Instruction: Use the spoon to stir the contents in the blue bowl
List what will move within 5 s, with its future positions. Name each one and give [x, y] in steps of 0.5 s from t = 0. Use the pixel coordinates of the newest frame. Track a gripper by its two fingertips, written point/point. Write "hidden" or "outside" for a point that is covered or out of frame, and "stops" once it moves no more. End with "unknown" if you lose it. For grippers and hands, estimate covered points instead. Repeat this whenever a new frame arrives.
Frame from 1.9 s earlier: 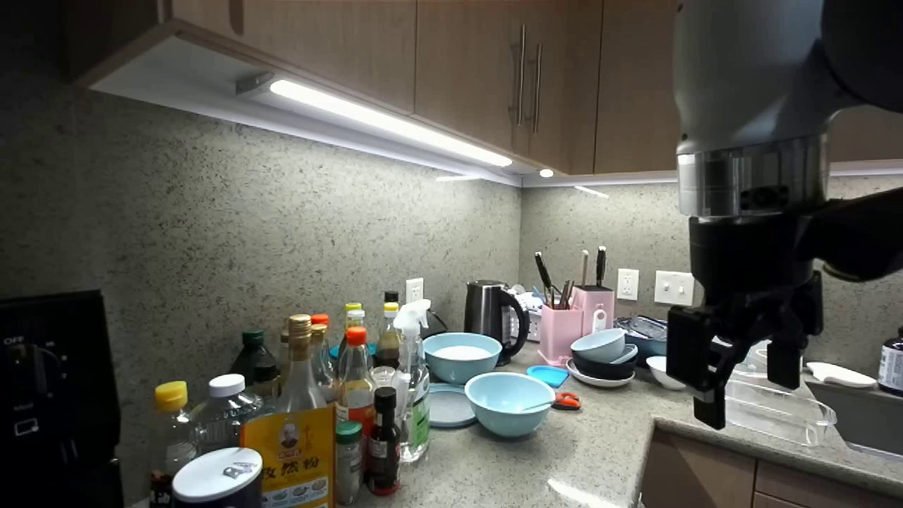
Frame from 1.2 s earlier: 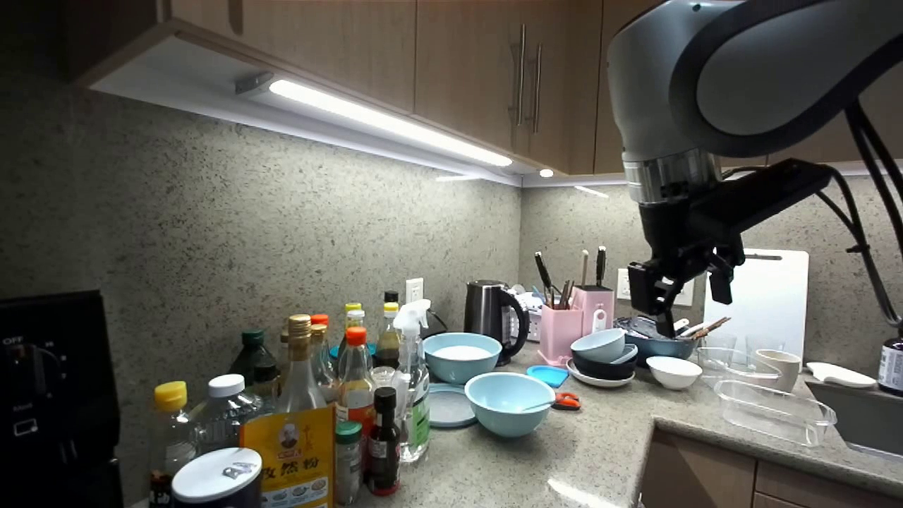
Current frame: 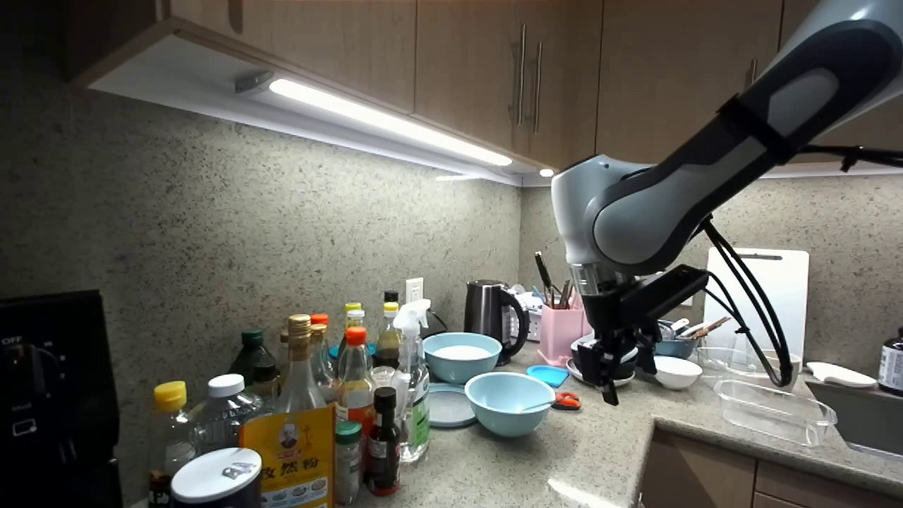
gripper: [649, 373]/[614, 401] [640, 369]/[605, 397] [625, 370]/[598, 399] [608, 371]/[586, 400] [579, 372]/[562, 398] [572, 375]/[557, 401] [555, 379]/[546, 401] [568, 383]/[559, 405] [570, 382]/[559, 405] [572, 399]/[564, 417] [569, 407]/[567, 413]

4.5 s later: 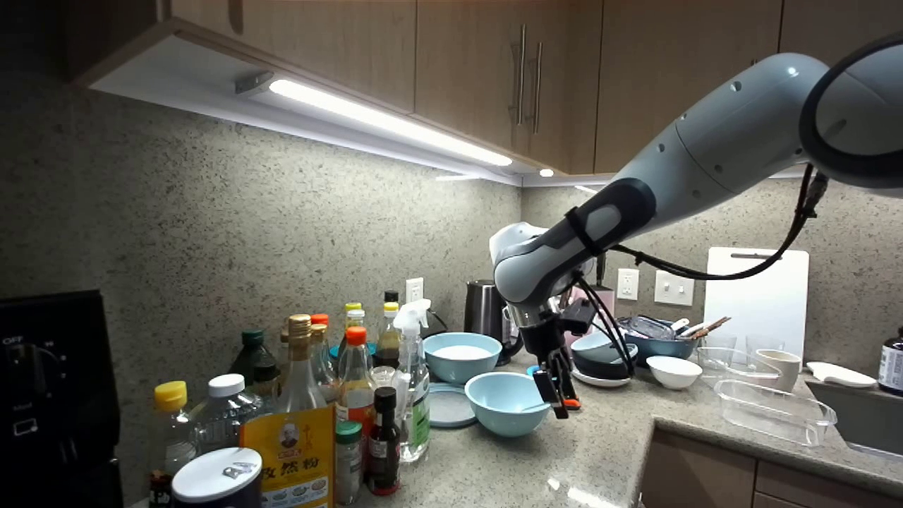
metal spoon: [531, 409] [531, 408] [533, 404] [544, 398] [546, 397] [530, 385] [521, 382] [519, 391] [526, 391] [538, 387] [533, 385]
gripper: [572, 398]/[564, 417] [569, 407]/[567, 413] [568, 405]/[566, 409] [589, 391]/[588, 396] [588, 391]/[586, 396] [577, 371]/[576, 377] [547, 358]/[547, 364] [543, 373]/[543, 378] [588, 373]/[587, 378] [597, 368]/[595, 373] [567, 355]/[567, 361]

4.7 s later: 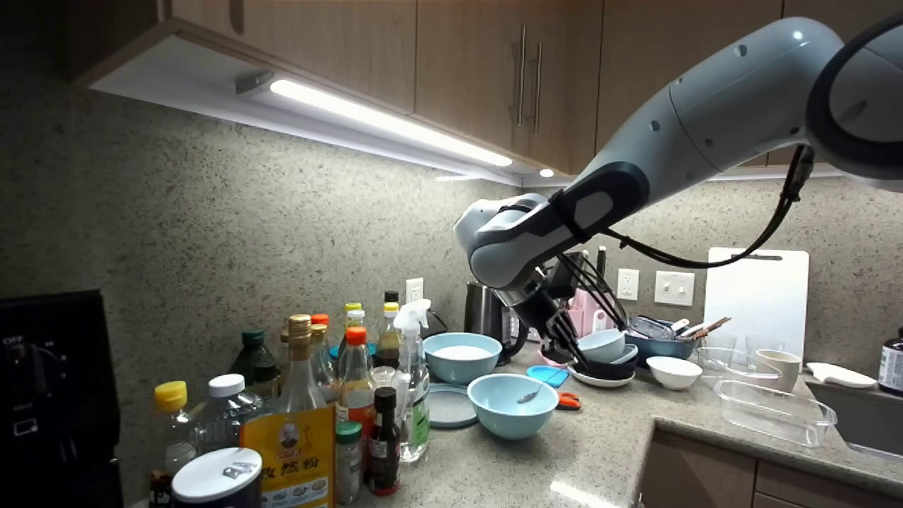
metal spoon: [543, 385] [525, 385] [506, 385] [544, 392] [549, 388] [521, 376] [518, 382] [519, 388] [547, 387] [543, 378] [526, 381]
gripper: [585, 364]/[584, 369] [555, 350]/[556, 355] [542, 360]/[543, 365] [582, 361]/[582, 366] [587, 363]/[587, 368] [560, 353]/[561, 358] [544, 356]/[546, 361] [549, 356]/[551, 361] [588, 351]/[589, 356] [584, 351]/[585, 356] [549, 346]/[551, 352]

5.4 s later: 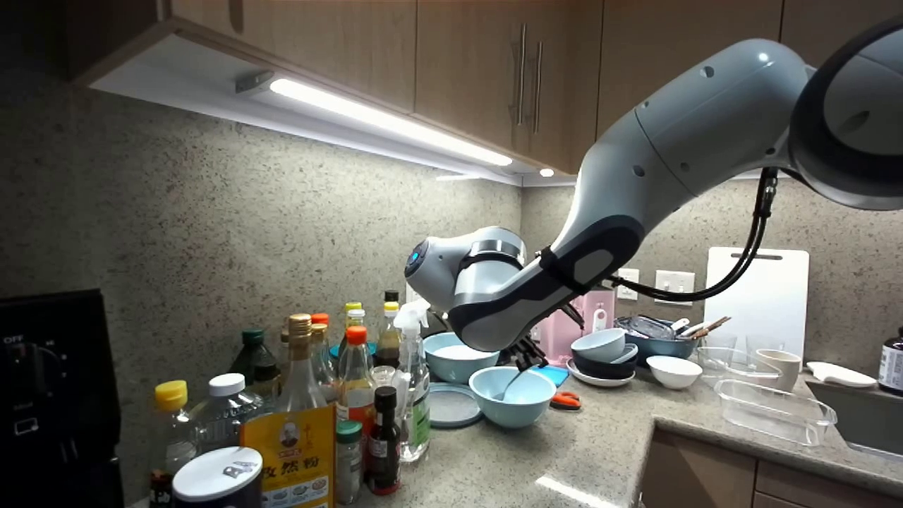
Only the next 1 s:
metal spoon: [512, 382] [547, 389] [539, 398]
gripper: [542, 357]/[544, 363] [582, 360]/[584, 366] [589, 355]/[592, 375]

